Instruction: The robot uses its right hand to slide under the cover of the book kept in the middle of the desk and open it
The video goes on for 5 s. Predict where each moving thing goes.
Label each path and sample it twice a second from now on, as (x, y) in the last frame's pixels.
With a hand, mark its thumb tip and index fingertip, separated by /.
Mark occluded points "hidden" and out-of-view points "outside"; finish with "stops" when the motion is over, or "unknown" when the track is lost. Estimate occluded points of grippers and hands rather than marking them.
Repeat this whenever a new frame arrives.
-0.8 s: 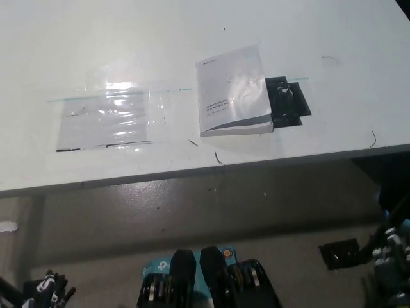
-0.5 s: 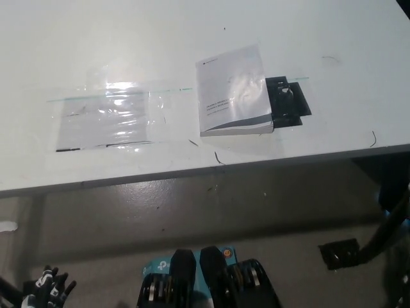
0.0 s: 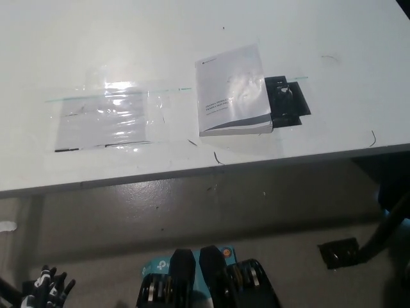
white paperback book: (233, 94) (233, 94) (233, 94) (233, 94) (233, 93) (232, 92) (231, 90) (221, 88) (209, 88) (206, 90) (203, 93)
left black robot hand: (45, 267)/(54, 269) (44, 264)/(52, 267) (42, 265)/(52, 267) (41, 269)/(50, 271) (41, 268)/(50, 271) (42, 267)/(51, 269) (44, 266)/(54, 268) (49, 265)/(59, 267) (54, 260)/(63, 263) (59, 254)/(69, 257) (62, 253)/(72, 256)
right black robot hand: outside (339, 76)/(356, 94) (305, 94)/(323, 101) (284, 90)/(308, 98) (265, 90)/(293, 91) (246, 92)/(278, 82) (220, 94)/(252, 76) (187, 103)/(218, 80) (169, 113)/(199, 84) (161, 114)/(191, 80) (161, 120)/(188, 85)

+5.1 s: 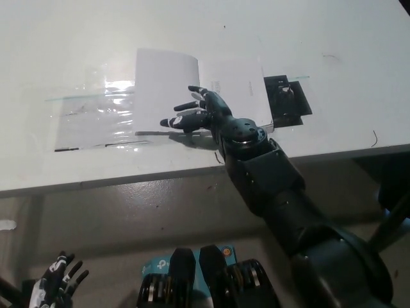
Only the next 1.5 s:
left black robot hand: (63, 253)/(72, 256) (62, 259)/(72, 262) (64, 268)/(72, 271) (58, 283)/(67, 283)
right black robot hand: (161, 123)/(189, 88) (182, 103)/(216, 75) (247, 66)/(283, 44) (365, 117)/(387, 98)

